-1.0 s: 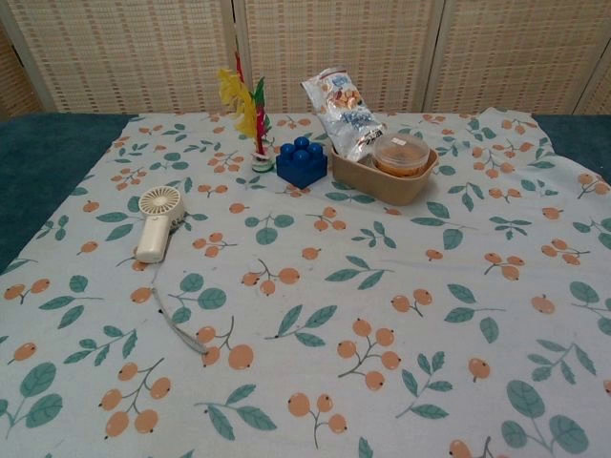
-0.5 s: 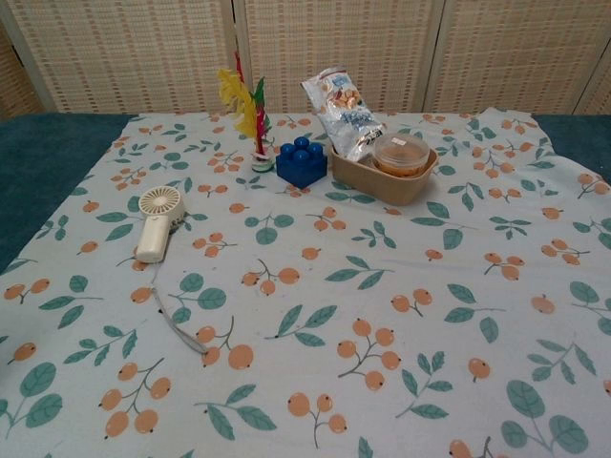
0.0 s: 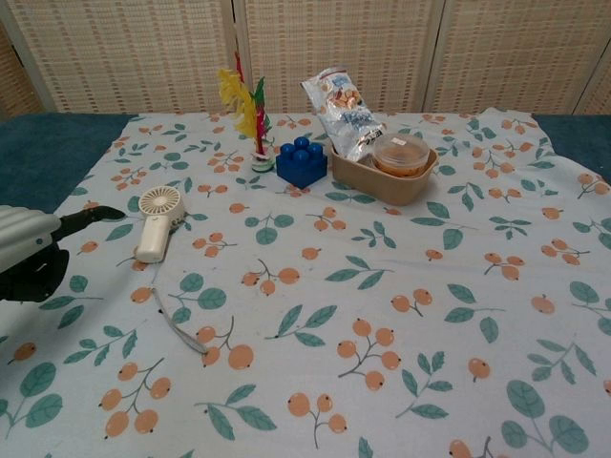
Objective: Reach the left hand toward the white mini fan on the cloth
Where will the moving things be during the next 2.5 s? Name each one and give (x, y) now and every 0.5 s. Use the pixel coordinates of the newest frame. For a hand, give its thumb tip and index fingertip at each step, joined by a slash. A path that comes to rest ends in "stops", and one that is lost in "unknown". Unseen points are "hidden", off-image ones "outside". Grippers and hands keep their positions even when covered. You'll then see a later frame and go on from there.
left robot hand: (64, 254)/(124, 215) (95, 242)/(147, 209) (99, 246)/(149, 214) (103, 246)/(152, 215) (106, 248)/(154, 216) (104, 251)/(154, 218)

